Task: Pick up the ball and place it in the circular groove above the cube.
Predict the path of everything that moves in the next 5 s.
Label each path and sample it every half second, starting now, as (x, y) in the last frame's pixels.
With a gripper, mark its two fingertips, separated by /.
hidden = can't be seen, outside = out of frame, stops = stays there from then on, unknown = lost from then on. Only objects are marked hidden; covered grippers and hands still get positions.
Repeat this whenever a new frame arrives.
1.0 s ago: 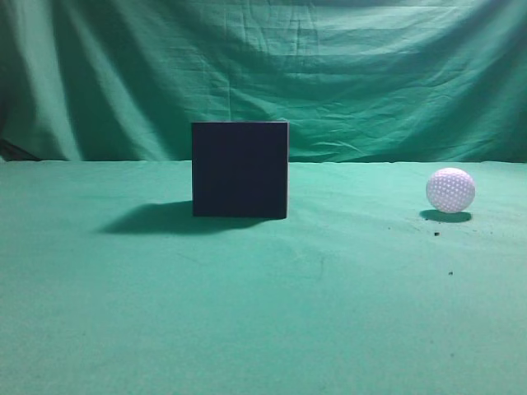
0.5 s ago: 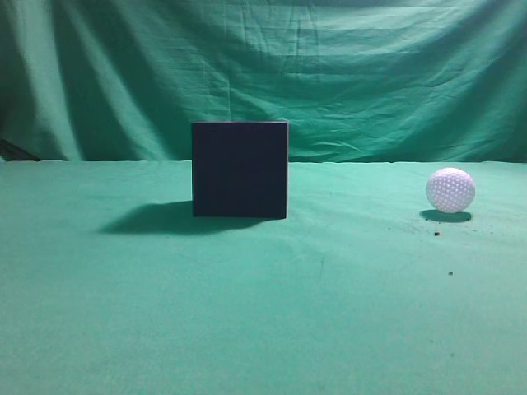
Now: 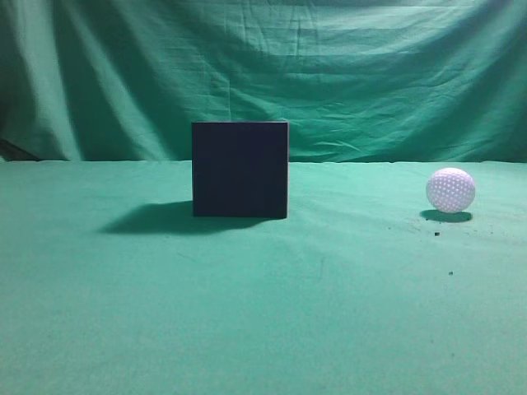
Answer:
white golf ball: (450, 190) (450, 190) (450, 190) (450, 190) (450, 190) (437, 168) (406, 118) (375, 69) (339, 49) (294, 74) (249, 100)
robot's right gripper: outside outside outside outside outside (454, 137)/(471, 137) (422, 196)/(469, 194) (421, 182)/(448, 182) (277, 8)/(299, 19) (220, 77)/(243, 82) (232, 114)/(252, 114)

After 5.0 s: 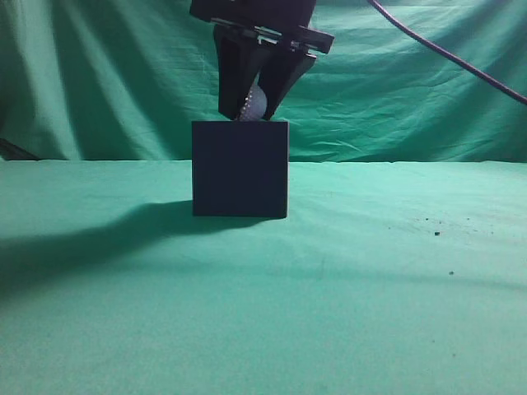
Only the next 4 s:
white golf ball: (245, 102) (245, 121) stops
robot's right gripper: (231, 116)/(252, 116) (210, 62)/(252, 70) outside outside outside stops

